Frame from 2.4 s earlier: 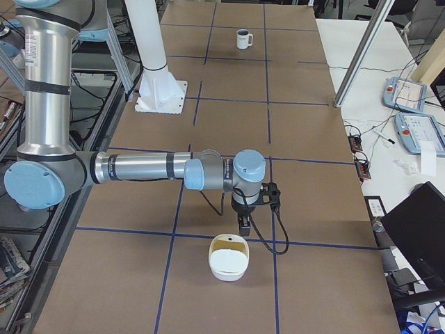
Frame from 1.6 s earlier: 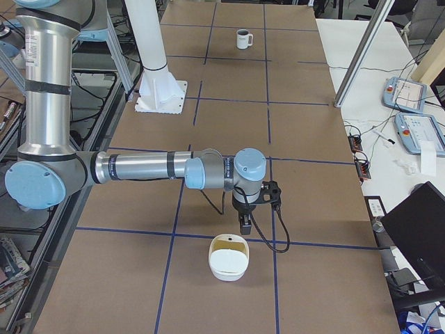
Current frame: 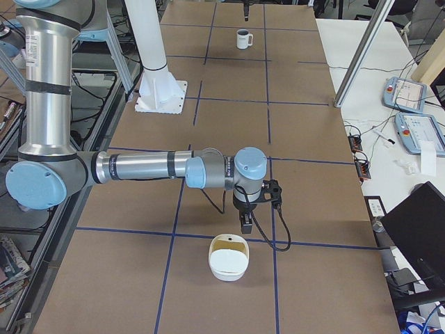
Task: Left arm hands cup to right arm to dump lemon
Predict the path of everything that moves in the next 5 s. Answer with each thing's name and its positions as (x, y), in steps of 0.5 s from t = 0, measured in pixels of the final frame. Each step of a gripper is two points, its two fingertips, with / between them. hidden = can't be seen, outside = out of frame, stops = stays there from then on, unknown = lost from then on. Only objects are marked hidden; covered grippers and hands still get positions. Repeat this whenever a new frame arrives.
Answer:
white mug: (243, 39) (243, 39) (243, 39) (242, 38) (245, 40) (249, 43) (254, 45) (255, 49) (252, 55) (249, 60) (247, 63)
robot's left gripper: (246, 17)/(246, 23) (241, 26)/(241, 32) (240, 31)/(239, 36) (240, 34)/(240, 34) (245, 29)/(245, 29) (252, 27)/(253, 28) (250, 40)/(251, 40) (246, 48)/(247, 48) (243, 53)/(244, 53) (242, 55)/(243, 55) (241, 57)/(241, 57)
robot's right gripper: (241, 206)/(245, 230) (241, 206)/(245, 230) (241, 206)/(245, 229) (241, 206)/(245, 229) (246, 201)/(252, 223) (258, 182)/(270, 200) (267, 157)/(283, 171) (268, 126)/(284, 136) (256, 100)/(271, 108) (242, 77)/(256, 83) (235, 72)/(247, 79)

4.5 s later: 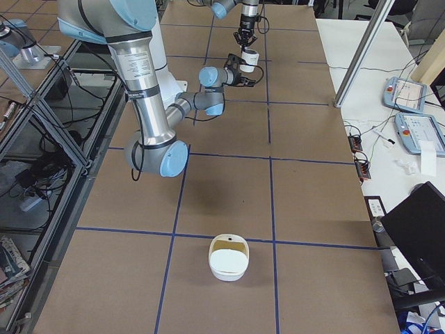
white mug: (249, 61) (246, 63) (244, 66) (243, 67) (242, 67) (241, 68) (241, 68) (241, 69) (243, 73) (249, 80) (255, 95)
robot's left gripper: (242, 55)/(243, 55) (240, 57)/(241, 57) (237, 60)/(238, 60) (235, 61)/(235, 61) (233, 62)/(234, 62) (233, 62)/(233, 62) (232, 60)/(236, 60) (239, 42)/(254, 45) (246, 44)/(256, 47) (249, 44)/(252, 50) (249, 41)/(247, 48)
robot's right gripper: (242, 76)/(255, 83) (235, 72)/(247, 79) (234, 71)/(247, 77) (234, 69)/(246, 75) (233, 69)/(246, 75) (233, 69)/(246, 75) (234, 70)/(246, 75) (234, 71)/(246, 76) (237, 74)/(248, 79) (244, 79)/(255, 84) (252, 94)/(262, 103)

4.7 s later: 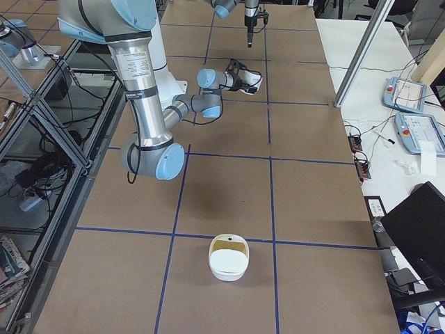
white mug: (251, 82) (257, 103) (256, 129) (239, 170) (232, 191) (230, 199) (229, 207) (228, 209) stops
yellow lemon: hidden hidden hidden (229, 186) (228, 191) (228, 200) (227, 208) hidden hidden hidden (232, 246)
robot's right gripper: (246, 83)/(256, 90) (255, 102)/(265, 112) (249, 128)/(258, 140) (234, 168)/(244, 183) (218, 193)/(225, 213) (218, 194)/(221, 215) (228, 193)/(227, 211) (229, 194)/(228, 205) (231, 201)/(229, 205) (233, 205)/(231, 204) (235, 205)/(232, 203)

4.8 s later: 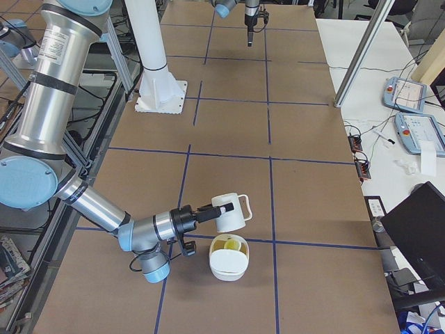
white mug: (229, 212) (230, 212) (231, 211) (232, 211) (234, 210) (235, 210) (242, 202) (254, 183) (266, 162) (279, 141) (274, 109)
robot's right gripper: (235, 205)/(232, 203) (236, 205)/(232, 202) (238, 206)/(234, 200) (238, 206)/(234, 200) (237, 201)/(233, 203) (237, 195)/(236, 207) (241, 187)/(242, 207) (256, 166)/(260, 188) (265, 153)/(274, 170) (271, 142)/(282, 154) (269, 111)/(278, 119)

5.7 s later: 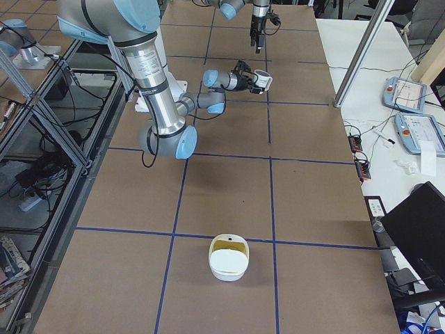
white mug: (262, 81) (258, 78) (253, 76) (252, 75) (252, 75) (252, 75) (252, 75) (252, 76) (257, 71) (265, 62) (274, 53)
robot's left gripper: (252, 48)/(256, 55) (251, 51)/(257, 57) (248, 57)/(254, 63) (247, 64)/(252, 70) (246, 67)/(250, 71) (246, 69)/(248, 71) (247, 70)/(247, 70) (247, 70)/(247, 70) (251, 69)/(251, 70) (267, 56)/(268, 56) (271, 46)/(272, 46)
robot's right gripper: (257, 83)/(264, 90) (250, 78)/(256, 85) stops

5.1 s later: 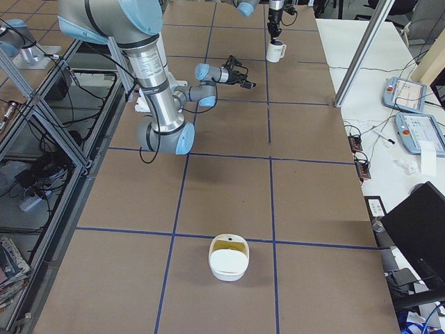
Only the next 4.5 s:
white mug: (275, 52) (270, 40) (262, 31) (248, 28) (245, 29) (245, 31) (244, 34) stops
robot's left gripper: (272, 43)/(272, 44) (269, 30)/(269, 30) (258, 24)/(258, 24) (246, 22)/(246, 22) (245, 23)/(245, 24) (245, 27)/(245, 27) (244, 31)/(244, 31) (244, 27)/(243, 32) (248, 6)/(245, 13) outside
robot's right gripper: (248, 78)/(256, 86) (261, 87)/(269, 94) (275, 106)/(283, 117) (287, 131)/(297, 146) (285, 157)/(297, 176) (267, 172)/(277, 193) (261, 174)/(271, 196) (259, 182)/(268, 203) (255, 187)/(264, 209) (249, 194)/(257, 216)

